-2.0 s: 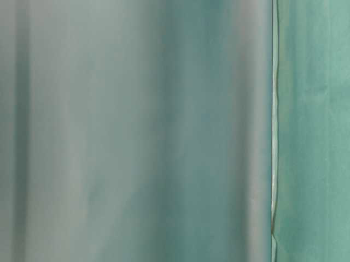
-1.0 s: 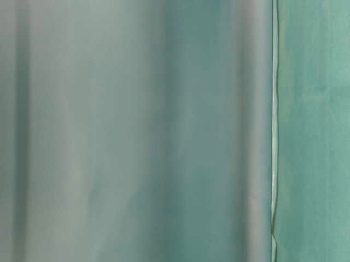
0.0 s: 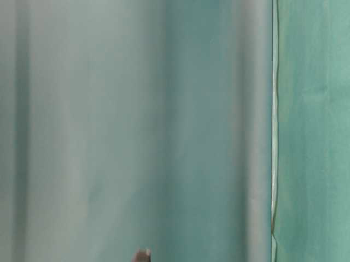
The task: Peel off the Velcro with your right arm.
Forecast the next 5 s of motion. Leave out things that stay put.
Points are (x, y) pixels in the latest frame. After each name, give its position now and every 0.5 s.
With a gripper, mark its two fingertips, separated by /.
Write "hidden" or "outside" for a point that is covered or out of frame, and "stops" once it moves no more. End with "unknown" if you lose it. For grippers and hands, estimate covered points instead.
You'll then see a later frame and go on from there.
black Velcro strap: hidden hidden hidden hidden hidden hidden hidden hidden hidden (313, 128) (220, 142)
left gripper: (148, 251)/(141, 250) (169, 187)/(162, 185) (205, 148)/(197, 144) (261, 143)/(253, 137) (309, 141)/(302, 133) (343, 143)/(342, 132) (349, 149)/(349, 136) (349, 159)/(349, 150) (346, 155)/(344, 147) (324, 150)/(319, 144) (232, 160)/(225, 154)

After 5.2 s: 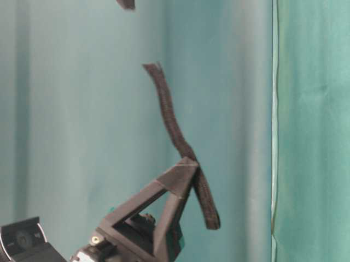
black Velcro strap: (183, 147) (169, 161) (166, 167) (168, 169) (169, 170) (170, 170) (170, 171) (169, 171) (166, 172) stops
left gripper: (195, 163)/(188, 158) (173, 169)/(179, 171) (168, 174)/(176, 177) (170, 175)/(178, 178) (172, 176)/(179, 179) (173, 176)/(180, 179) (173, 176)/(181, 179) (171, 177)/(179, 179) (168, 177)/(176, 180) stops
right gripper: (130, 9)/(164, 0) (142, 62)/(177, 44) (139, 79)/(172, 70) (140, 93)/(175, 87) (145, 100)/(180, 96) (148, 104)/(184, 99) (150, 106)/(185, 101) (151, 107)/(185, 101) (156, 107)/(186, 101) (161, 108)/(183, 104) (156, 107)/(173, 104)

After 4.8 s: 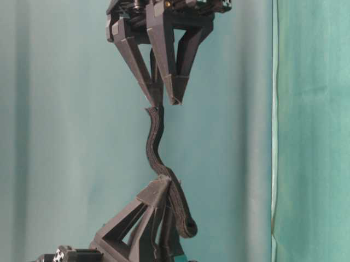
black Velcro strap: (166, 172) (165, 171) (164, 171) (166, 172) (165, 172) (162, 174) (164, 176) (169, 179) (173, 183) (173, 190) (174, 200)
right gripper: (157, 108)/(176, 104) (154, 107)/(167, 105) (150, 108)/(162, 105) (153, 107)/(159, 106) (155, 110)/(161, 110) (159, 126)/(165, 126) (160, 145)/(166, 145) (167, 163)/(173, 163) (187, 179)/(193, 179) (195, 194)/(202, 193) (205, 212)/(212, 212)

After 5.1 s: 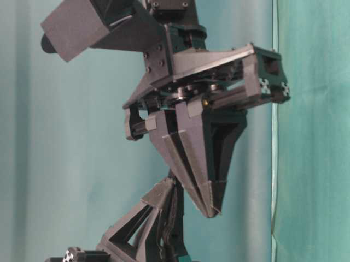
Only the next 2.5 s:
black Velcro strap: (174, 202) (176, 207) (177, 213) (181, 217) (188, 217) (192, 218)
right gripper: (208, 217)/(214, 216) (219, 239)/(226, 239) (230, 261)/(238, 261) (243, 261)/(252, 261) (252, 261)/(262, 261) (262, 261)/(272, 261)

